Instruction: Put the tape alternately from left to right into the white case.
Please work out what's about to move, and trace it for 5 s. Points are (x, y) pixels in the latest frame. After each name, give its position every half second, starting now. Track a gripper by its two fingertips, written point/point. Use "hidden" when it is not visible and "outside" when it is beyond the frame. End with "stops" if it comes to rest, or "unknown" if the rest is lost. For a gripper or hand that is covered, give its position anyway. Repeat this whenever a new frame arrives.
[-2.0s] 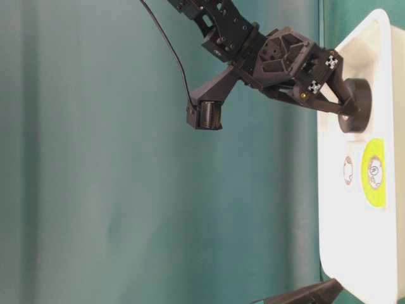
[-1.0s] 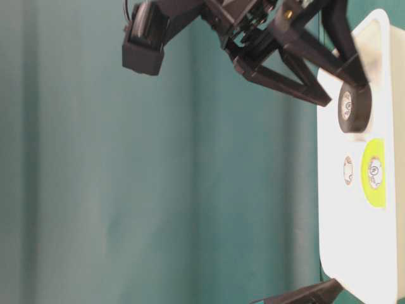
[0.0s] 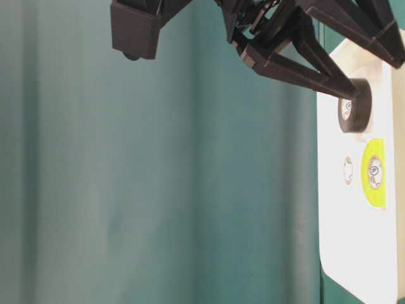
teal tape roll: hidden hidden hidden hidden hidden hidden (382, 303) (358, 296) (337, 270) (347, 247) (376, 243)
robot's left gripper: outside outside outside outside outside outside outside (363, 300)/outside (336, 264)/(345, 268) (350, 240)/(359, 242) (343, 230)/(374, 235)
robot's right gripper: (397, 58)/(349, 92) (398, 58)/(349, 92) (397, 58)/(349, 92) (398, 58)/(350, 92) (398, 58)/(350, 92) (398, 58)/(350, 91) (398, 57)/(350, 91) (400, 56)/(351, 90) (402, 53)/(353, 88) (402, 53)/(354, 88) (404, 51)/(355, 86)

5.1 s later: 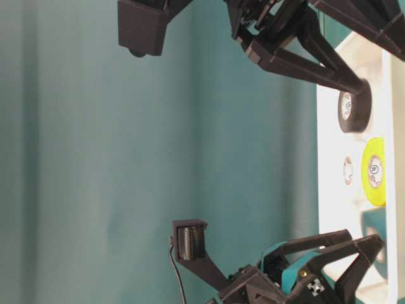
robot's left gripper: (342, 230)/(377, 236) (342, 231)/(379, 238) (330, 245)/(364, 255) (324, 278)/outside (349, 302)/outside stops
robot's right gripper: (404, 51)/(355, 86) (404, 51)/(355, 86) (404, 51)/(355, 87) (404, 51)/(355, 86) outside/(356, 86) outside/(361, 84) outside/(398, 131) outside outside outside outside

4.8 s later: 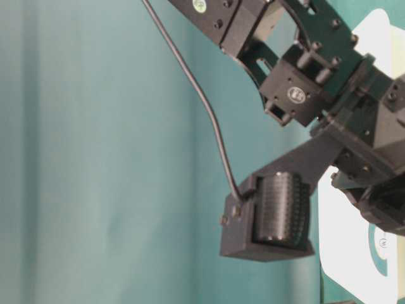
blue tape roll: hidden hidden hidden (404, 266) (404, 247) (373, 172) (352, 119) (347, 99) (365, 97) (376, 96) (377, 96)
robot's right gripper: outside outside outside outside outside (385, 173)/(379, 173) (351, 111)/(347, 110) (352, 98)/(349, 98) (351, 101)/(345, 100) (363, 103)/(335, 98) (358, 81)/(331, 81)

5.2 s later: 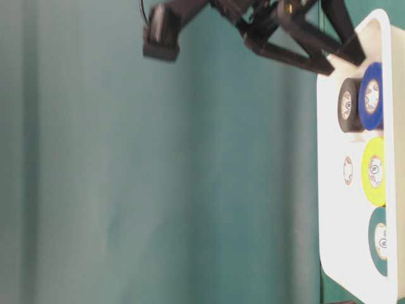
robot's left gripper: (348, 302)/outside (346, 298)/outside (364, 265)/outside (379, 199)/outside outside outside outside outside outside outside (396, 203)/(404, 197)
robot's right gripper: (356, 62)/(330, 68) (357, 32)/(330, 46) (354, 34)/(328, 49) (362, 27)/(334, 44) (362, 27)/(335, 43) (371, 17)/(342, 36) stops

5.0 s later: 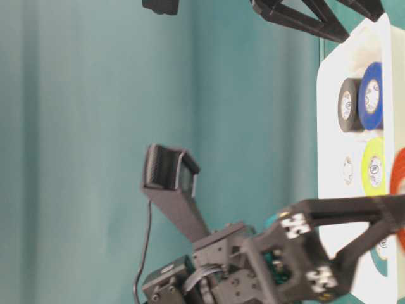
red tape roll: (404, 200) (357, 234) (336, 239) (337, 238) (347, 238) (358, 239) stops
robot's left gripper: (397, 203)/(404, 197) (333, 240)/(338, 236) (314, 242)/(318, 237) (315, 241)/(318, 236) (312, 248)/(326, 230) (312, 247)/(327, 230) (318, 229)/(340, 226) (334, 222)/(365, 234) (345, 231)/(381, 248) (328, 265)/(360, 292) (313, 297)/outside
robot's right gripper: (373, 15)/(344, 35) (373, 15)/(344, 35) (373, 15)/(344, 35) (373, 15)/(344, 35) (374, 15)/(344, 34) (374, 15)/(344, 34) (373, 15)/(344, 35) (377, 12)/(346, 36) (381, 7)/(349, 35) (354, 2)/(327, 31) outside/(313, 21)

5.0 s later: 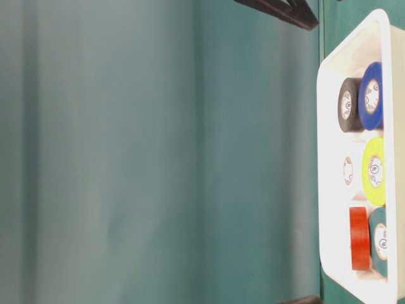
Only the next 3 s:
robot's left gripper: (313, 296)/outside outside outside outside outside outside outside
robot's right gripper: outside/(313, 21) outside/(301, 6) outside outside outside outside outside

